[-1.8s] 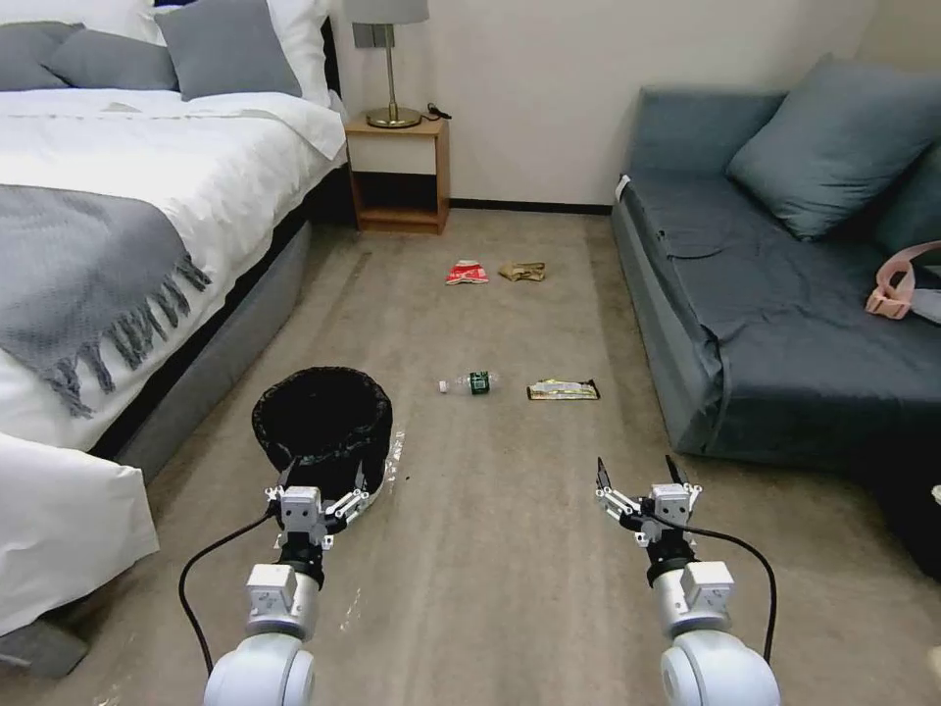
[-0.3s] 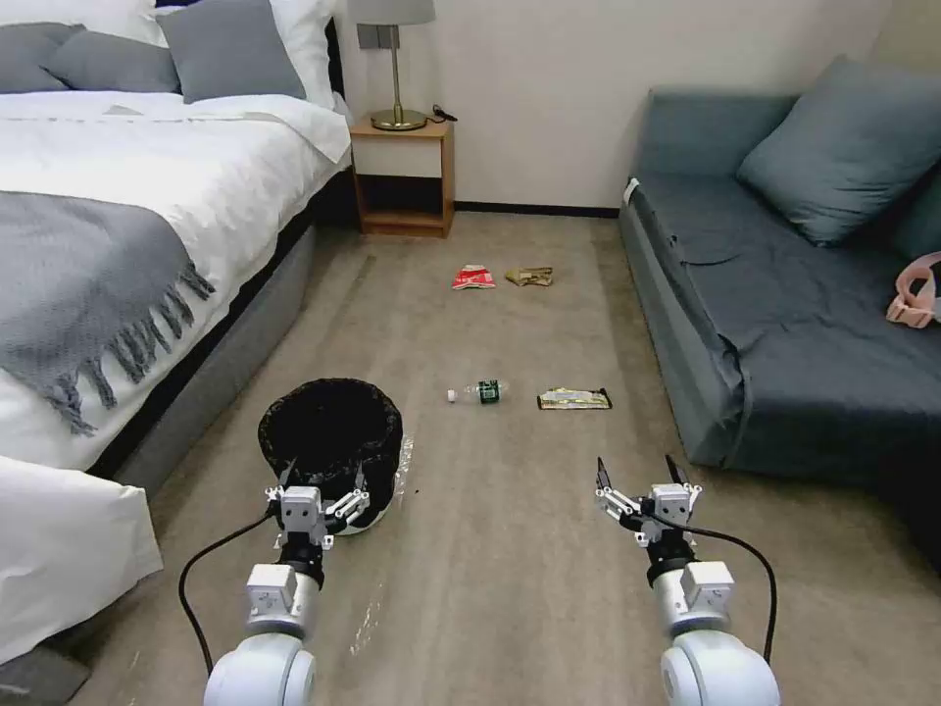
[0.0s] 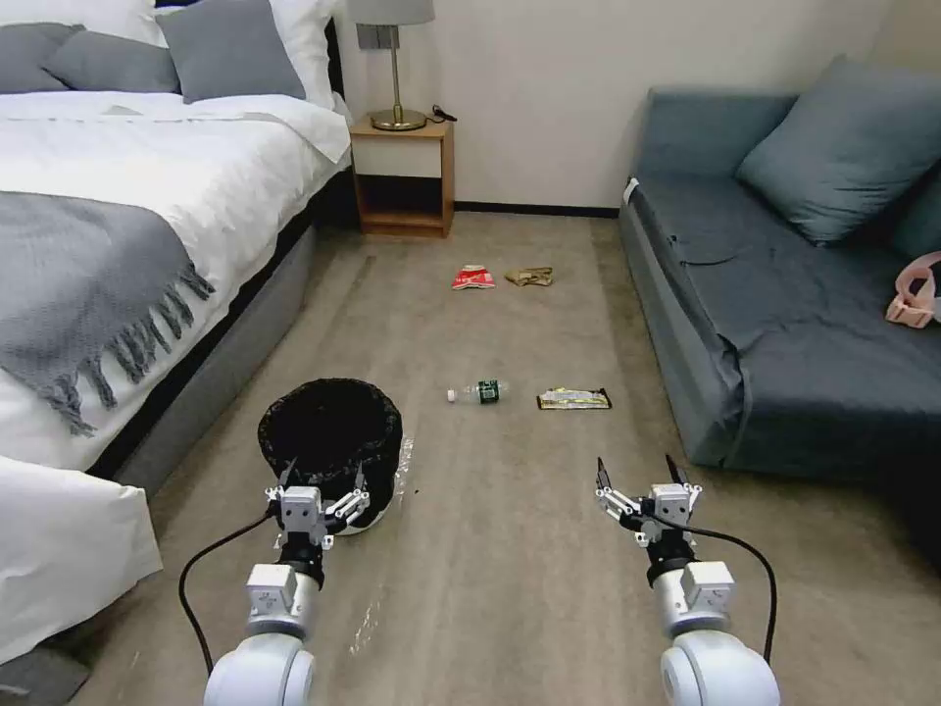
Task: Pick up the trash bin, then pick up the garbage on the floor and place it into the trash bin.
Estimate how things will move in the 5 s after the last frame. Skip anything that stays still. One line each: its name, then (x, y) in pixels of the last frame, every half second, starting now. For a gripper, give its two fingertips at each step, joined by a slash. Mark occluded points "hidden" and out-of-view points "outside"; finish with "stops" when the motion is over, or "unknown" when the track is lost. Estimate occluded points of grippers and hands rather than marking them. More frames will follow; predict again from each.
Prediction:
robot's left gripper: (296, 466)/(363, 469) (292, 462)/(359, 464) (198, 363)/(272, 354) (172, 334)/(251, 323) (152, 346)/(228, 330) (118, 389)/(190, 370) (154, 403)/(220, 387) (191, 404)/(254, 393) (217, 422)/(275, 412) (235, 433)/(289, 423) (241, 443)/(289, 434)
robot's right gripper: (669, 462)/(601, 464) (670, 461)/(603, 463) (715, 436)/(647, 426) (732, 429)/(661, 420) (707, 448)/(639, 444) (719, 443)/(649, 441) (716, 453)/(647, 450) (714, 449)/(646, 446) (712, 452)/(646, 449) (690, 458)/(627, 456) (672, 465)/(610, 467)

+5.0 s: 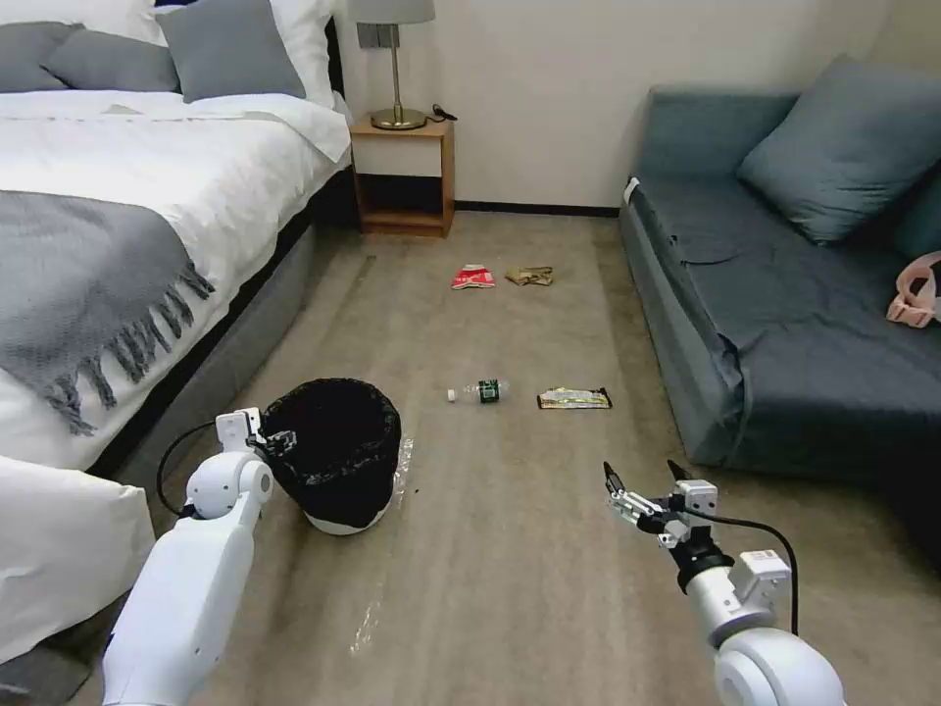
trash bin with black liner: (331, 452) (328, 453) (315, 456) (284, 463) (281, 425) (275, 427) (275, 443) (281, 449) (287, 455) (293, 462) (293, 463)
clear plastic bottle with green label: (479, 393) (479, 393) (476, 393) (479, 393) (479, 393) (479, 393) (479, 393) (480, 400) (480, 406) (481, 413) (481, 439)
yellow and silver snack wrapper: (573, 399) (573, 399) (572, 399) (573, 399) (573, 399) (573, 399) (573, 399) (575, 406) (577, 413) (579, 421) (585, 447)
robot's left gripper: (241, 443)/(289, 434) (259, 448)/(275, 445) (250, 454)/(256, 453) (218, 436)/(220, 435) (208, 396)/(211, 396) (193, 389)/(197, 389) (188, 412)/(192, 412) (205, 428)/(209, 428) (211, 429)/(215, 429) stops
robot's right gripper: (672, 465)/(610, 467) (671, 471)/(607, 475) (663, 481)/(599, 486) (667, 481)/(602, 486) (697, 473)/(628, 475) (706, 475)/(637, 480) (672, 486)/(608, 499) (675, 486)/(611, 499) (673, 486)/(610, 499) (668, 486)/(607, 499) (661, 486)/(601, 499)

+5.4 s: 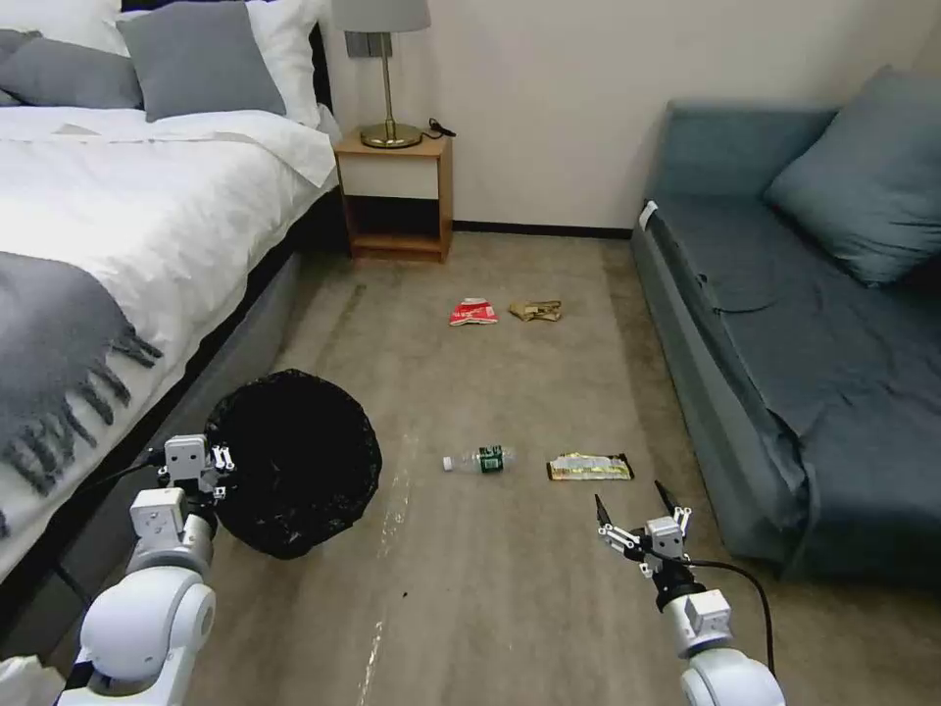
trash bin with black liner: (293, 463) (291, 467) (291, 471) (297, 463) (303, 455) (307, 449) (303, 451) (298, 455) (290, 463) (285, 469) (282, 469)
clear plastic bottle with green label: (481, 460) (481, 503) (481, 549) (482, 567) (483, 585) (484, 600) stops
yellow and silver snack wrapper: (590, 468) (599, 510) (609, 554) (614, 573) (619, 591) (623, 606) stops
robot's left gripper: (215, 432)/(218, 432) (215, 436)/(218, 436) (214, 439)/(217, 439) (215, 441)/(218, 440) (225, 422)/(228, 422) (230, 419)/(233, 419) (226, 421)/(229, 421) (216, 423)/(219, 423) (208, 431)/(212, 431) (199, 438)/(202, 438) (200, 437)/(204, 437)
robot's right gripper: (658, 487)/(599, 500) (656, 495)/(597, 509) (654, 501)/(595, 516) (651, 503)/(592, 520) (638, 481)/(584, 501) (564, 459)/(520, 488) (509, 481)/(478, 525) (493, 556)/(483, 615) (501, 583)/(494, 641) (497, 578)/(489, 634) (494, 582)/(489, 611)

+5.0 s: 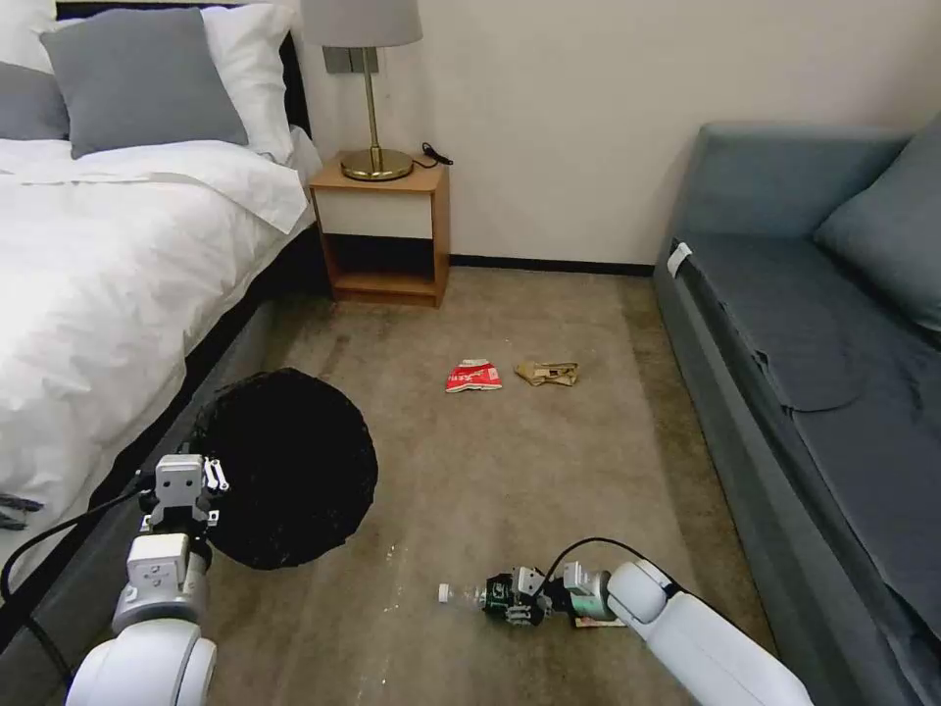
trash bin with black liner: (282, 469) (281, 471) (288, 465) (296, 460) (303, 455) (310, 450) (308, 450) (304, 460) (300, 466) (296, 471) (291, 472)
clear plastic bottle with green label: (487, 597) (475, 591) (452, 493) (429, 394) (395, 328) (333, 392) (329, 439) (315, 480) (309, 495) stops
robot's left gripper: (200, 437)/(204, 437) (198, 438)/(202, 438) (205, 438)/(208, 438) (211, 419)/(214, 419) (225, 422)/(228, 422) (227, 414)/(231, 414) (225, 420)/(229, 420) (219, 432)/(223, 432) (213, 439)/(216, 439) (205, 450)/(208, 450) (214, 449)/(217, 449)
robot's right gripper: (494, 582)/(489, 611) (486, 589)/(485, 597) (491, 548)/(489, 556) (469, 394)/(465, 401) (410, 327)/(405, 334) (339, 406)/(334, 413) (351, 439)/(335, 455) (382, 432)/(343, 466) (424, 381)/(381, 405) (490, 312)/(448, 323) (571, 322)/(530, 335)

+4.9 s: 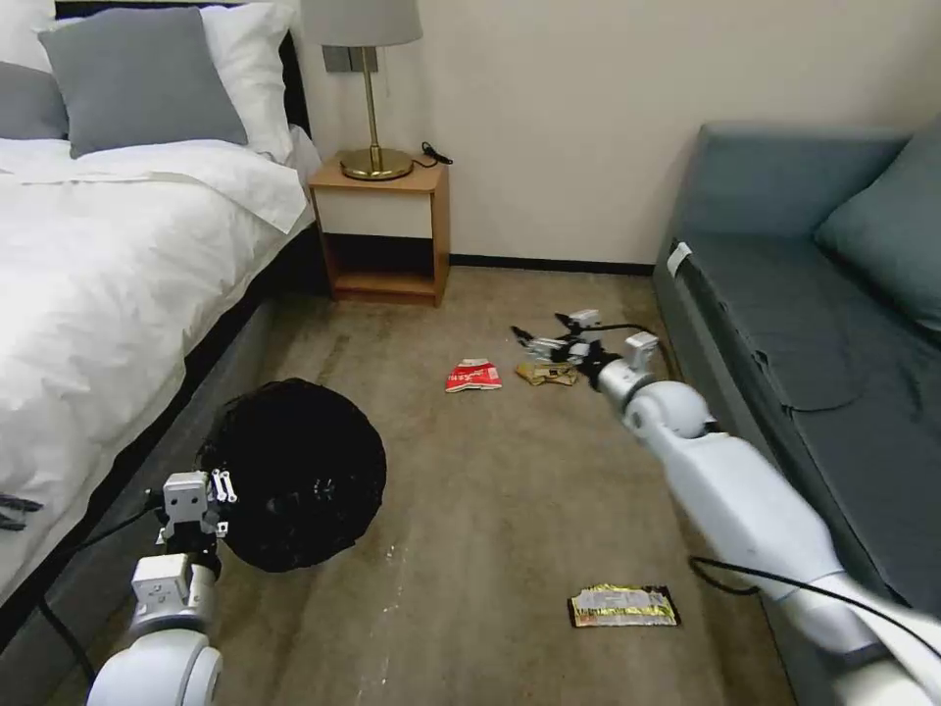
trash bin with black liner: (293, 475) (285, 457) (288, 457) (282, 466) (275, 475) (278, 477) stops
clear plastic bottle with green label: (309, 494) (300, 477) (301, 480) (295, 487) (288, 494) (292, 495) stops
robot's left gripper: (213, 448)/(216, 447) (207, 429)/(210, 429) (216, 427)/(219, 427) (206, 439)/(209, 439) (199, 448)/(202, 448) (204, 455)/(207, 455) (204, 455)/(207, 455) (209, 450)/(212, 450) (208, 451)/(211, 451) (206, 456)/(209, 455) (201, 458)/(204, 458)
robot's right gripper: (552, 316)/(511, 329) (626, 378)/(583, 398) (650, 479)/(609, 505) (629, 558)/(593, 588) (626, 584)/(590, 614) (640, 588)/(604, 619) (637, 590)/(610, 613) (627, 595)/(620, 601) (624, 599)/(624, 599) (619, 592)/(619, 592) (613, 588)/(605, 596)

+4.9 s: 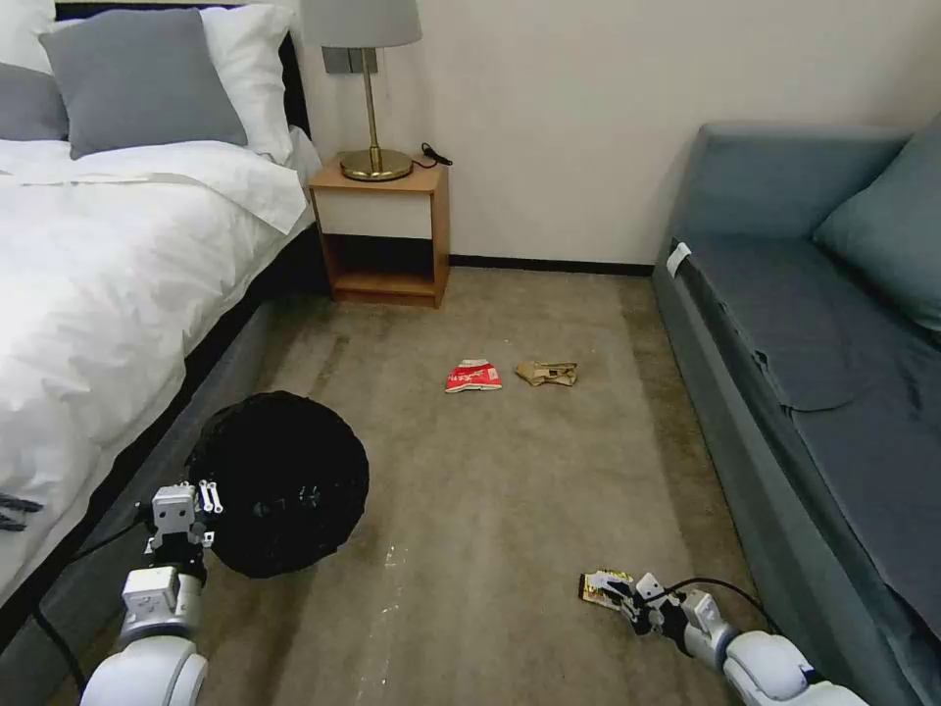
yellow and silver snack wrapper: (629, 596) (629, 596) (629, 596) (629, 592) (628, 587) (628, 587) (628, 586) (631, 580) (634, 574) (634, 567) (631, 562)
robot's right gripper: (612, 586)/(608, 590) (617, 584)/(596, 610) (622, 581)/(590, 618) (629, 575)/(596, 609) (625, 562)/(591, 594) (627, 561)/(593, 592) (629, 558)/(595, 588) (620, 566)/(598, 585) (614, 578)/(611, 580) (609, 577)/(609, 577) (608, 550)/(608, 550)

